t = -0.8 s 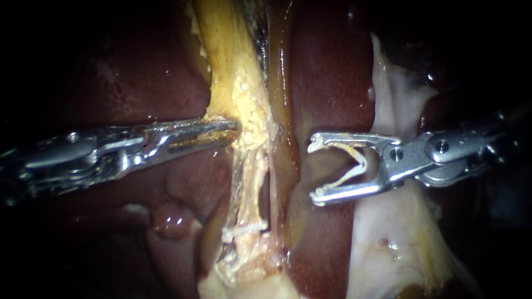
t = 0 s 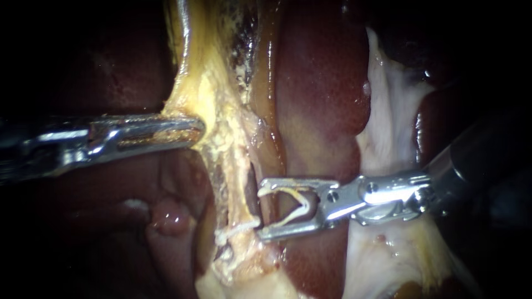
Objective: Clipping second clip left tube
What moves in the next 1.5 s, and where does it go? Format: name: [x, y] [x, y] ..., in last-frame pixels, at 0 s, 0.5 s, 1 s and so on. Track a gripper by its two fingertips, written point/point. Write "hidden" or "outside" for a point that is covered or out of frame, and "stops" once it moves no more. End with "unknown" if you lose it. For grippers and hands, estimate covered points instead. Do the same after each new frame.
white surgical clip: [285, 208] [257, 219] [236, 228] [225, 235]
right gripper: [261, 184]/[259, 236] [235, 195]/[232, 248] [214, 210]/[212, 251] [202, 230]/[202, 243]

